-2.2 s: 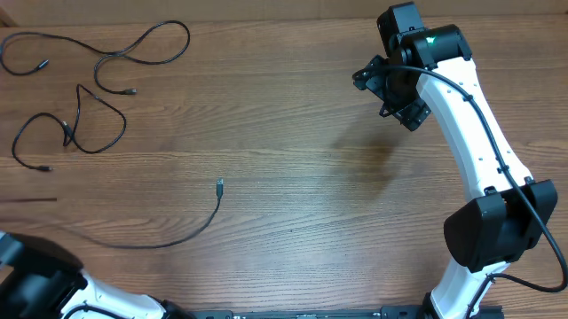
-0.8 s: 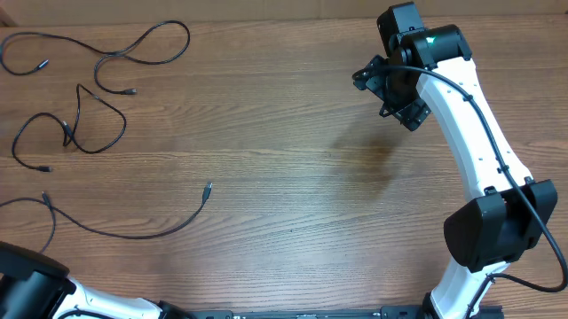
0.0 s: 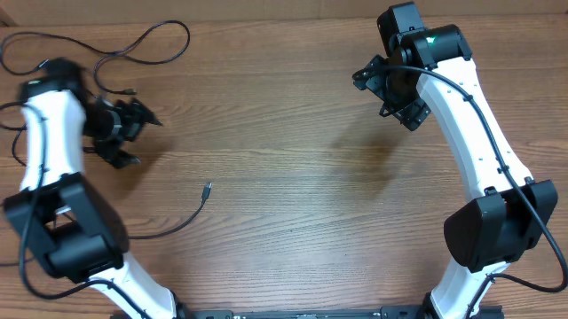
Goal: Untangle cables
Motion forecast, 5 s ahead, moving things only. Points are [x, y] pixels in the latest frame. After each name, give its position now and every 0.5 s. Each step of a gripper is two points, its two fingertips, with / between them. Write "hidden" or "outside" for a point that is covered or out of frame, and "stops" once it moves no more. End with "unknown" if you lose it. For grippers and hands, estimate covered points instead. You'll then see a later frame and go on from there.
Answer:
black USB cable: [67, 222] [67, 222] [67, 222] [67, 222] [67, 222] [67, 221] [66, 220] [62, 218] [53, 215] [45, 214] [41, 214]
robot's left gripper: [137, 157]/[158, 124] [144, 178]/[166, 145] [139, 203]/[160, 167] [163, 231]/[174, 198] [168, 242]/[176, 212] [161, 240]/[163, 232] [158, 236]/[158, 236] [146, 223]/[146, 222] [128, 221]/[128, 221] [100, 225]/[100, 225] [70, 222]/[70, 222]

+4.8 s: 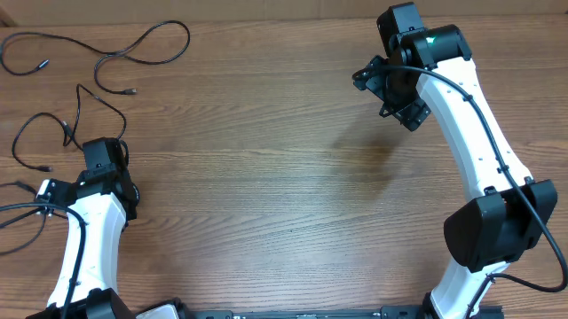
robot's left gripper: [80, 225]/[80, 224] [61, 228]/[61, 228] [39, 248]/[39, 247] [42, 252]/[42, 252] [90, 234]/[89, 233] [104, 234]/[85, 207] [100, 237]/[88, 198] [126, 165]/[147, 129] [192, 137]/[238, 134] [177, 114]/[230, 110] [127, 149]/[188, 145]

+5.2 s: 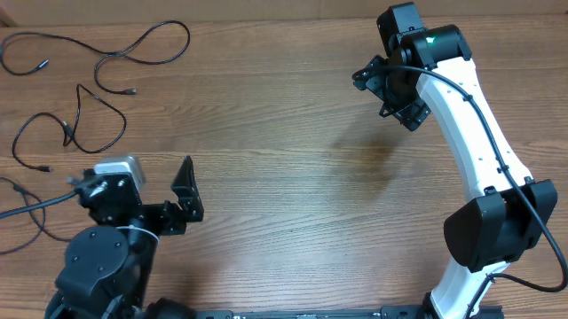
robot's left gripper: [127, 163]/[188, 159] [131, 192]/[190, 189] [129, 216]/[187, 215] stops
robot's right gripper: [367, 90]/[403, 119] [367, 90]/[403, 119] [367, 90]/[403, 119] [365, 80]/[405, 105] [387, 62]/[438, 83] [405, 87]/[450, 110] [412, 152]/[457, 159] [413, 175]/[459, 175] [408, 179]/[453, 175] [410, 178]/[455, 175] [410, 180]/[459, 174]

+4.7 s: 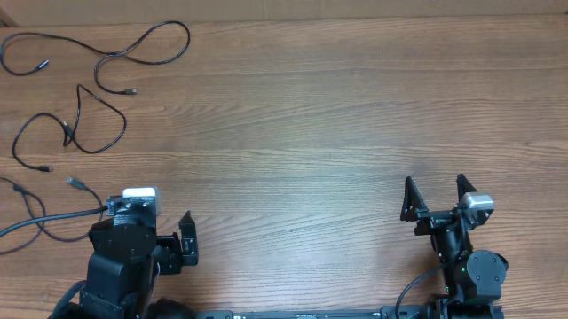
robot's left gripper: [129, 217]/[188, 215] [129, 217]/[187, 215] [129, 217]/[187, 215] [129, 217]/[187, 215] [135, 218]/[192, 218] [159, 209]/[213, 213] [177, 177]/[226, 193] [174, 177]/[222, 192] [174, 179]/[221, 193] [162, 184]/[209, 189] [153, 187]/[201, 187]

